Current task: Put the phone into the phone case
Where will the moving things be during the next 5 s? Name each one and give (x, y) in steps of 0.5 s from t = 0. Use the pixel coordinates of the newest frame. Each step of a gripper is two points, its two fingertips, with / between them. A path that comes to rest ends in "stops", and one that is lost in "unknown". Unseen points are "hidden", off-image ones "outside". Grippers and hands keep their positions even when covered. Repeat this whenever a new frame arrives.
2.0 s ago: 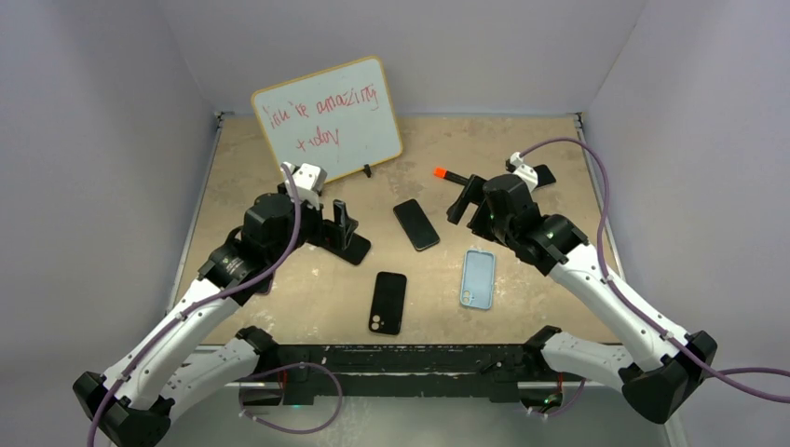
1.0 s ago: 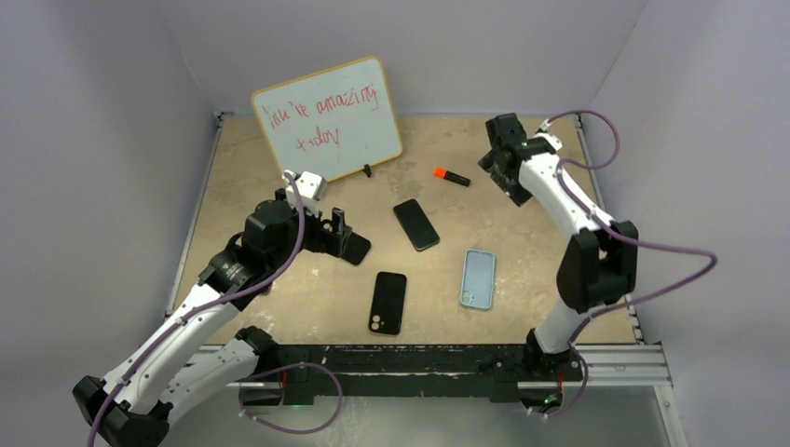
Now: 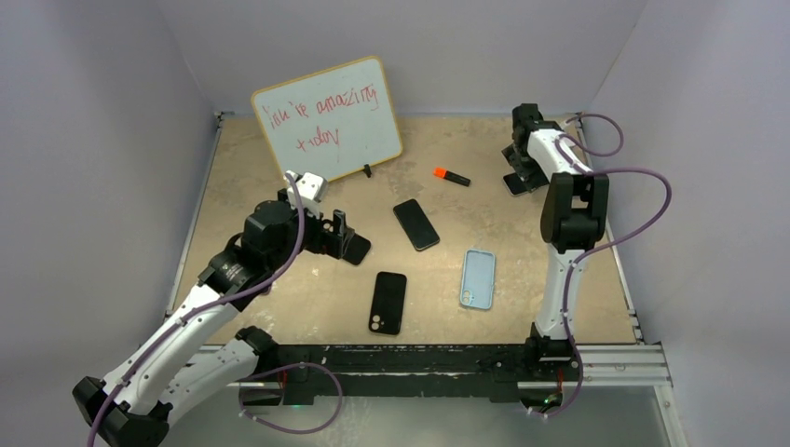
black phone: (530, 180) (530, 180) (529, 183) (515, 205) (496, 219) (490, 220) (491, 220) (492, 223) (494, 227) (498, 233) (503, 237)
robot's left gripper: (317, 215)/(353, 230) (318, 215)/(353, 230) (318, 215)/(353, 230) (318, 215)/(353, 230) (318, 215)/(353, 230) (319, 217)/(354, 232) (322, 221)/(356, 234) (342, 238)/(369, 246) (372, 250)/(394, 256) (421, 264)/(439, 271) (454, 273)/(472, 282)
robot's right gripper: (515, 166)/(533, 190) (514, 173)/(531, 197) (515, 178)/(530, 199) (510, 204)/(529, 221) (475, 226)/(502, 238) (473, 215)/(503, 227) (479, 213)/(506, 224) (479, 215)/(503, 224) (479, 226)/(502, 234) (487, 232)/(510, 242) (491, 228)/(514, 240)

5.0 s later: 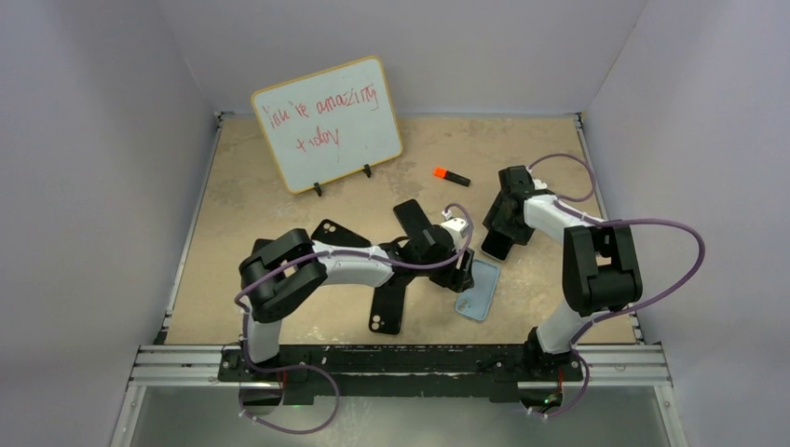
black phone: (504, 237) (504, 237) (502, 239) (490, 249) (486, 259) (476, 268) (458, 274) (438, 277) (431, 282) stops
light blue phone case: (478, 290) (478, 290) (467, 283) (436, 288) stops
robot's left gripper: (455, 274)/(473, 283) (458, 278)/(473, 286) (455, 280)/(456, 280) (421, 277)/(422, 277) (418, 282)/(420, 283) (430, 288)/(436, 288) (391, 258)/(417, 256) (363, 245)/(393, 247) (358, 249)/(387, 251) (362, 253)/(390, 256) (362, 255)/(390, 258)
robot's right gripper: (492, 228)/(515, 240) (492, 228)/(514, 239) (490, 229)/(513, 241) (478, 240)/(501, 249) (471, 252)/(495, 260) (464, 262)/(486, 270) (445, 267)/(467, 275) (423, 269)/(445, 279) (418, 275)/(441, 284) (420, 275)/(443, 285) (423, 280)/(446, 290)

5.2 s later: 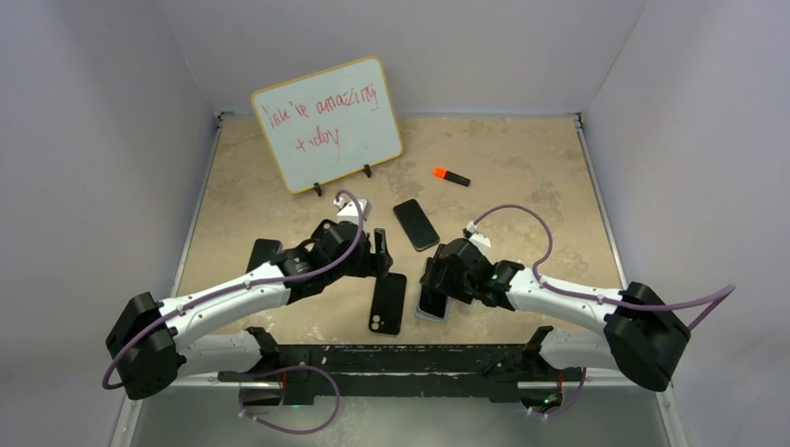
robot's left gripper: (364, 257)/(391, 260) (377, 265)/(399, 269) (399, 276)/(412, 280) (417, 281)/(427, 284) (424, 289)/(428, 290) (423, 284)/(431, 286) (429, 280)/(431, 280) (426, 277)/(433, 279) (419, 273)/(426, 275) stops
robot's right gripper: (422, 280)/(447, 290) (421, 276)/(448, 287) (432, 280)/(450, 287) (444, 285)/(458, 291) (442, 293)/(452, 297) (444, 288)/(455, 293) (441, 281)/(451, 285) stops

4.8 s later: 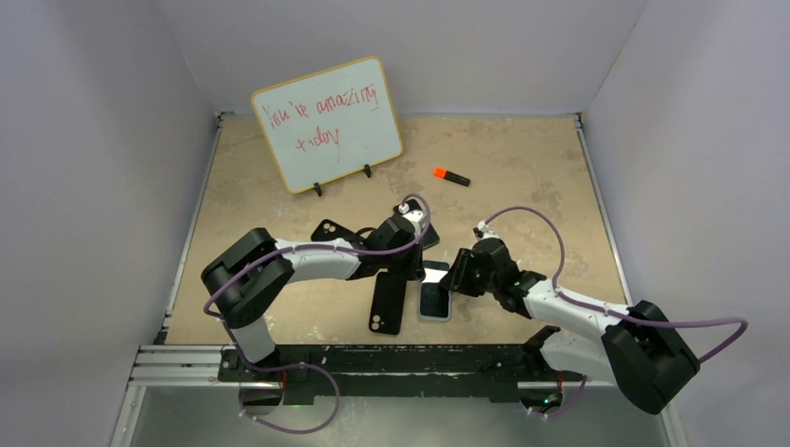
black phone: (434, 290) (434, 290) (434, 290) (433, 290) (429, 286) (424, 279) (413, 264) (405, 261) (404, 261) (405, 248) (405, 234)
light blue phone case: (434, 291) (434, 291) (434, 291) (433, 290) (431, 288) (425, 280) (413, 264) (405, 261) (404, 261) (405, 248) (405, 234)
robot's left gripper: (423, 275)/(426, 276) (419, 275)/(425, 277) (420, 282)/(425, 283) (420, 285)/(422, 285) (418, 285)/(420, 285) (400, 269)/(412, 272) (373, 224)/(394, 229) (385, 225)/(396, 230) (391, 230)/(392, 230) (388, 231)/(394, 232) (389, 243)/(393, 244)
robot's right gripper: (439, 282)/(448, 284) (437, 281)/(451, 285) (436, 285)/(453, 291) (430, 283)/(444, 291) (429, 282)/(437, 287) (430, 281)/(431, 282) (414, 263)/(415, 264) (409, 261)/(409, 261) (409, 261)/(409, 260) (411, 249)/(411, 249) (410, 234)/(410, 234)

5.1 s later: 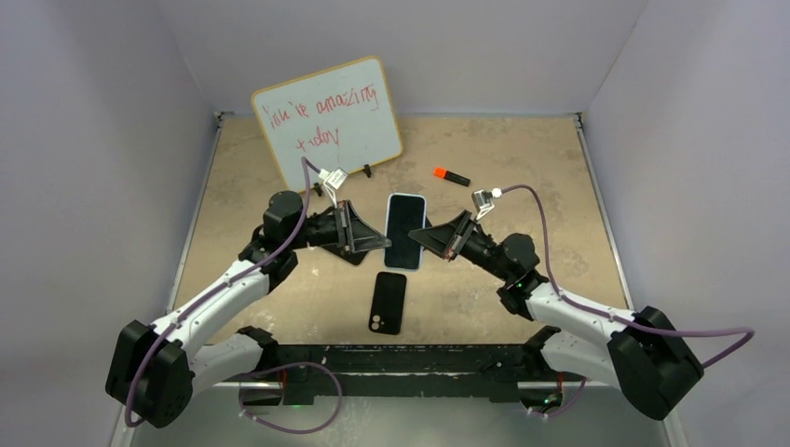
black phone: (405, 231) (406, 233) (411, 227) (415, 226) (414, 227) (412, 233) (407, 246) (402, 256) (400, 259) (405, 251) (416, 240)
light blue phone case: (405, 231) (406, 233) (411, 227) (415, 226) (414, 227) (412, 233) (407, 246) (402, 256) (400, 259) (405, 251) (416, 240)
robot's left gripper: (390, 243)/(391, 243) (384, 246)/(390, 246) (389, 252)/(394, 250) (393, 250)/(395, 247) (392, 251)/(393, 251) (388, 254)/(390, 254) (378, 235)/(388, 236) (381, 224)/(390, 226) (384, 226)/(385, 226) (370, 228)/(382, 230) (360, 232)/(381, 237)
robot's right gripper: (409, 232)/(409, 233) (410, 234)/(411, 234) (418, 223)/(418, 223) (420, 227)/(420, 227) (418, 228)/(419, 229) (417, 236)/(418, 237) (410, 250)/(411, 250) (407, 257)/(407, 257) (405, 260)/(406, 260) (408, 253)/(409, 253) (417, 240)/(419, 241)

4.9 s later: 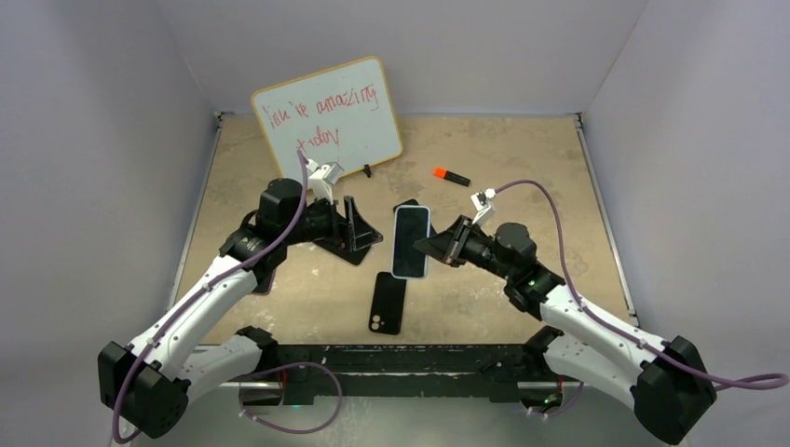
black phone: (411, 242) (453, 222) (482, 234) (487, 238) stops
light blue phone case: (411, 242) (455, 224) (483, 236) (487, 239) stops
black phone: (416, 225) (416, 225) (416, 225) (416, 225) (416, 225) (416, 225) (416, 225) (416, 225) (416, 225) (433, 243) (445, 257)
robot's left gripper: (363, 231)/(381, 236) (335, 232)/(364, 243) (326, 238)/(356, 249) (332, 242)/(362, 250) (331, 242)/(361, 249) (329, 237)/(359, 244) (328, 239)/(359, 246) (328, 239)/(359, 246) (329, 239)/(358, 246) (347, 268)/(368, 271) (363, 288)/(378, 290)
robot's right gripper: (416, 243)/(417, 243) (457, 222)/(459, 223) (482, 232)/(489, 234) (482, 229)/(505, 236) (447, 221)/(478, 226) (408, 215)/(440, 212) (402, 220)/(433, 214) (400, 225)/(429, 217) (405, 226)/(430, 219) (421, 242)/(446, 238) (433, 255)/(459, 253)

